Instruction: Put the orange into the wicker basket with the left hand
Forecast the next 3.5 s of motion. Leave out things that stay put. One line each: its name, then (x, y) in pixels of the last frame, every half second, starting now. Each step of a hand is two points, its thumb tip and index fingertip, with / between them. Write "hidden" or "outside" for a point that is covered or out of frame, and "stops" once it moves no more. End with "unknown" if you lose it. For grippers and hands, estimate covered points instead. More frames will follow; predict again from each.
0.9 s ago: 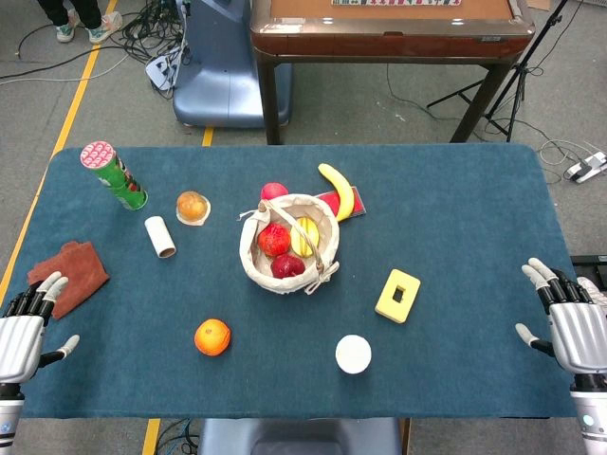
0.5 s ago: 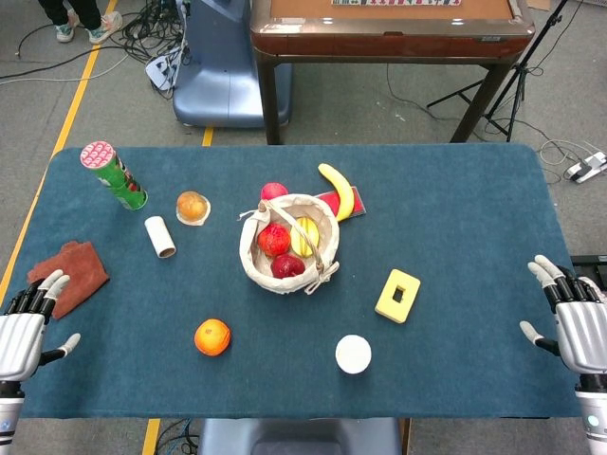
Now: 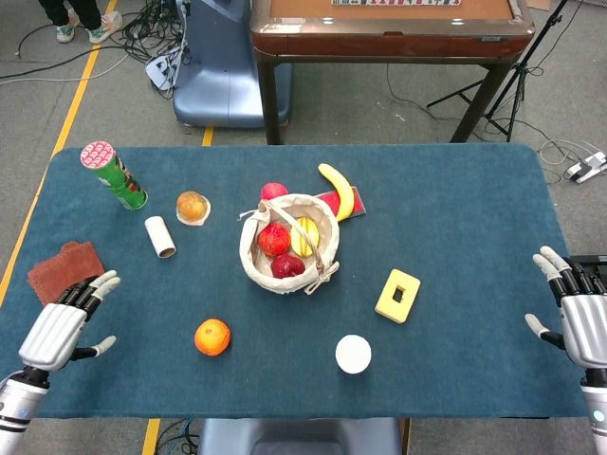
orange: (212, 337) (212, 337) (212, 336) (210, 317) (210, 265) (238, 252) (262, 245) (282, 244)
left robot hand: (114, 338)/(119, 280) (162, 350)/(183, 300) (196, 352)/(224, 314) (199, 333)/(216, 297) (202, 285)/(210, 243) (229, 271)/(237, 225) (236, 265)/(242, 205) (203, 264)/(201, 202)
right robot hand: (527, 317)/(535, 257) (529, 318)/(536, 258) (531, 319)/(540, 259) (536, 320)/(546, 260) (533, 321)/(543, 262) (538, 324)/(549, 264) (547, 326)/(561, 266) (547, 325)/(561, 266)

